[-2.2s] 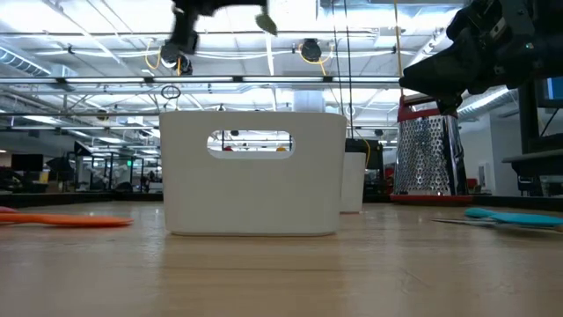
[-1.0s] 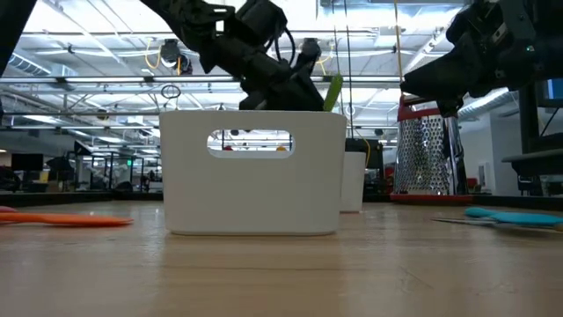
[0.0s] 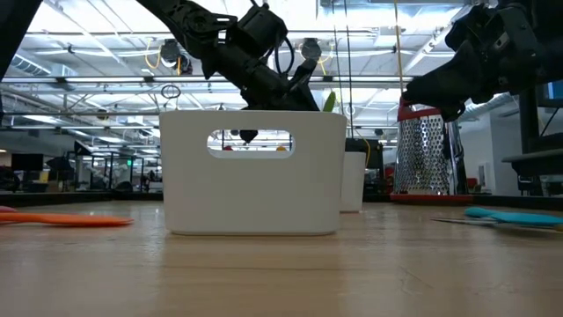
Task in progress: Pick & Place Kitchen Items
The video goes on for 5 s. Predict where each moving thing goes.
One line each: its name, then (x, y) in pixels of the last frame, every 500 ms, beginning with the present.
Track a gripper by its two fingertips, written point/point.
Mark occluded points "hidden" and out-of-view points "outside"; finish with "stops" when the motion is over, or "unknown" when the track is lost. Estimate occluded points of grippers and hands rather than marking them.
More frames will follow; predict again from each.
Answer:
green spatula: (322, 129) (327, 159) (329, 172) stops
robot's left gripper: (321, 130)/(325, 125) (324, 107)/(334, 91) outside (105, 41)/(109, 37) (54, 78)/(54, 77) (47, 116)/(37, 116) (31, 145)/outside (35, 163)/outside (32, 177)/outside (28, 199)/outside (6, 225)/outside

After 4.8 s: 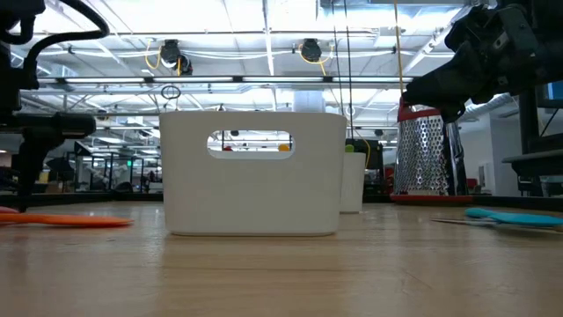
red spatula: (4, 211) (17, 207) (30, 203) (69, 150) (99, 70) hidden hidden (333, 63) (332, 79) (331, 106) (329, 132)
orange spatula: (55, 219) (65, 218) (75, 216) stops
robot's left gripper: (14, 219)/outside outside (12, 220)/(6, 222) (42, 174)/(40, 175) (63, 103)/(60, 103) outside outside (334, 18)/(335, 17) (325, 98)/(325, 97) (315, 109)/(315, 109) (322, 135)/(323, 135)

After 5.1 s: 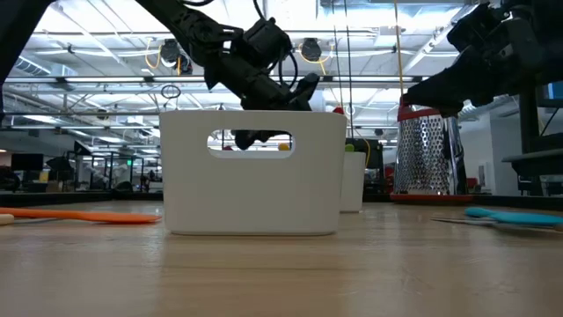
robot's left gripper: (323, 139)/(323, 138) (321, 141)/(324, 138) (317, 146)/(327, 135) (333, 119)/(342, 104) (337, 93)/(344, 81) (320, 57)/(321, 56) (217, 88)/(218, 87) (77, 124)/(77, 124) outside outside outside

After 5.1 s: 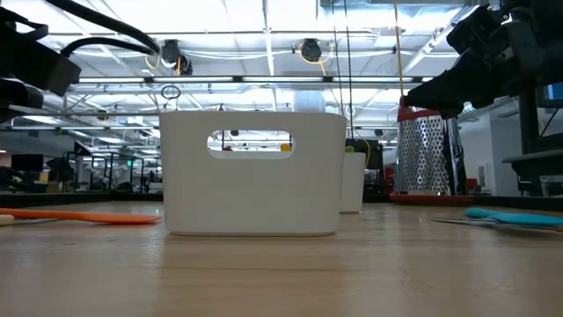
orange spatula: (77, 216) (77, 216) (77, 216) (77, 216) (77, 216) (77, 216) (77, 216) (77, 214) (77, 210) (88, 147) (154, 52)
knife with cream handle: (16, 220) (16, 220) (16, 220) (16, 220) (16, 220) (16, 220) (16, 220) (23, 219) (35, 218) stops
robot's left gripper: outside outside outside outside (6, 185)/outside outside outside outside outside outside (127, 61)/(129, 57)

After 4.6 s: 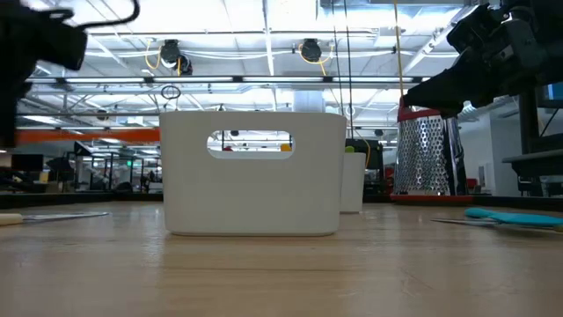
orange spatula: (90, 135) (171, 31) hidden hidden hidden (318, 62) (317, 99) (317, 135) hidden hidden hidden
robot's left gripper: (7, 148)/(7, 146) (155, 39)/(158, 34) outside outside outside (320, 57)/(321, 57) (304, 106)/(304, 106) (324, 126)/(324, 126) (314, 133)/(315, 132) (312, 119)/(318, 112) (289, 45)/(291, 42)

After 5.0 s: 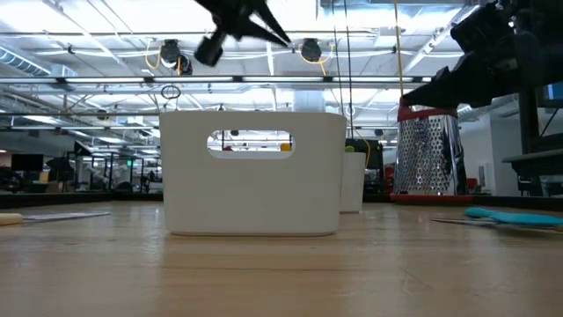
robot's left gripper: (289, 45)/(291, 42) (258, 3)/(258, 2) outside (199, 21)/(199, 20) (160, 72)/(160, 70) (140, 84)/(139, 83) (132, 97)/(132, 95) (123, 116)/(123, 114) stops
robot's right gripper: (407, 115)/(403, 117) (408, 119)/(403, 120) (406, 113)/(403, 119) (406, 88)/(402, 97) (401, 60)/(396, 69) (419, 78)/(411, 85) (456, 149)/(440, 153) (492, 165)/(463, 168) (510, 200)/(470, 199) (503, 237)/(463, 229) (507, 255)/(477, 249)

